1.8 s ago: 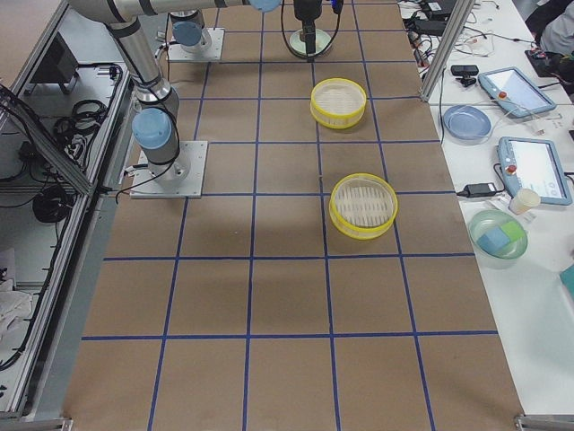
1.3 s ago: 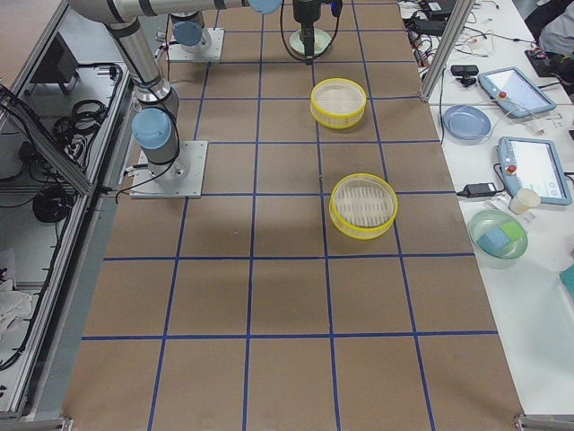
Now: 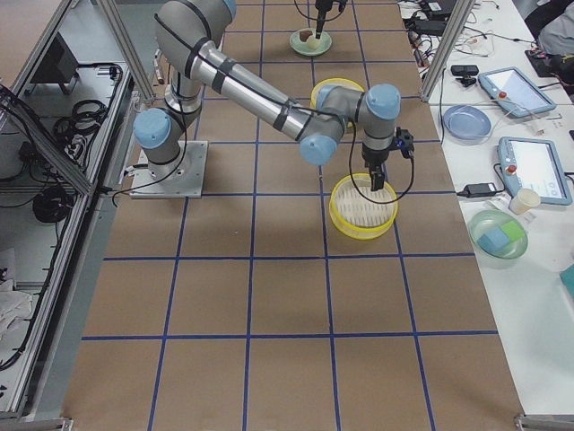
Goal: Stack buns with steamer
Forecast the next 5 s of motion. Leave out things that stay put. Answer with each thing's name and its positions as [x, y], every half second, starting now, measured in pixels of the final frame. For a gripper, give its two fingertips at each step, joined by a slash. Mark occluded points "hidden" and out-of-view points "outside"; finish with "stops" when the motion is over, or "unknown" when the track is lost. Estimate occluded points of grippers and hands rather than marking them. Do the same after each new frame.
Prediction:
yellow steamer tray: [363, 206] [363, 206] [363, 206] [363, 206] [363, 206] [362, 204] [361, 202] [359, 188] [357, 140] [356, 92] [351, 81]
white bun: [313, 42] [313, 42] [320, 47] [331, 55] [342, 63] [339, 72] [336, 81] [335, 87] hidden hidden hidden
robot's left gripper: [319, 30]/[318, 39] [318, 42]/[318, 47] [333, 39]/[333, 40] [349, 46]/[350, 47] [347, 65]/[348, 65] [341, 80]/[342, 81] [337, 77]/[346, 79] [344, 44]/[355, 47] [338, 10]/[343, 20] [322, 13]/[326, 24] [313, 23]/[317, 33]
robot's right gripper: [369, 169]/[375, 191] [371, 209]/[378, 232] [366, 217]/[371, 240] [362, 221]/[366, 242] [362, 227]/[363, 237] [363, 229]/[364, 236] [363, 232]/[364, 234] [363, 221]/[363, 223] [368, 178]/[368, 180] [362, 111]/[362, 113] [349, 85]/[349, 87]

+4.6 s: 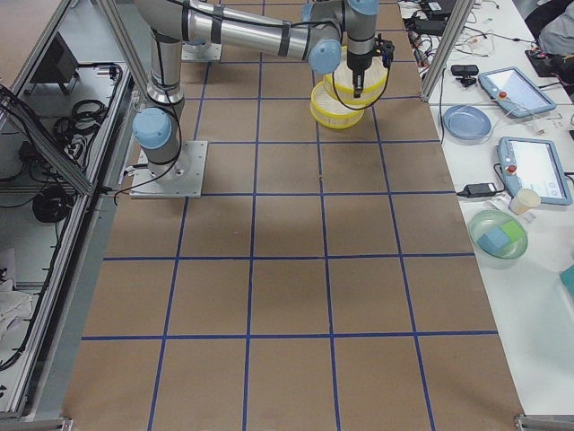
yellow steamer tray: [355, 79] [349, 82] [343, 85] [340, 86] stops
robot's left gripper: [318, 17]/[322, 28] [312, 25]/[316, 35] [311, 31]/[313, 41] [310, 32]/[312, 43] [308, 29]/[310, 41] [308, 32]/[310, 42] [308, 37]/[309, 41] [314, 37]/[314, 39] [320, 32]/[321, 34] [328, 28]/[330, 29] [333, 25]/[335, 26]
robot's right gripper: [357, 97]/[358, 99] [349, 88]/[349, 90] [340, 102]/[340, 104] [337, 105]/[337, 106] [338, 105]/[338, 106] [337, 106]/[337, 108] [337, 106]/[336, 108] [339, 105]/[339, 107] [338, 107]/[338, 108] [338, 107]/[338, 110] [341, 93]/[339, 106]

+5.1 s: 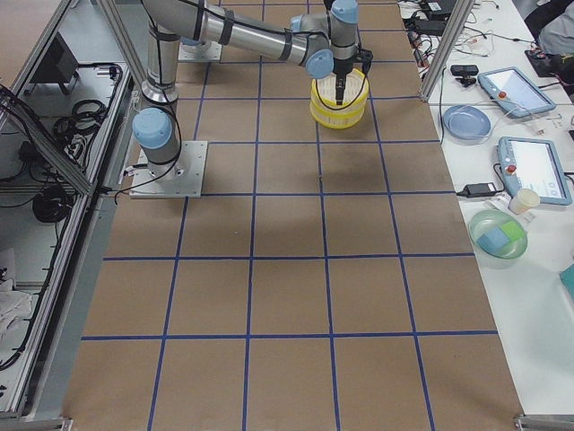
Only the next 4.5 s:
brown bun: hidden hidden hidden [348, 41] [347, 61] [347, 76] stops
robot's left gripper: [334, 25]/[335, 25] [336, 21]/[338, 21] [344, 28]/[346, 28] [349, 41]/[351, 41] [347, 58]/[349, 57] [339, 66]/[350, 64] [341, 51]/[359, 46] [341, 23]/[351, 25] outside/[330, 2] outside
robot's right gripper: [341, 90]/[339, 103] [317, 56]/[314, 72] [304, 41]/[301, 58] [302, 41]/[303, 57] stops

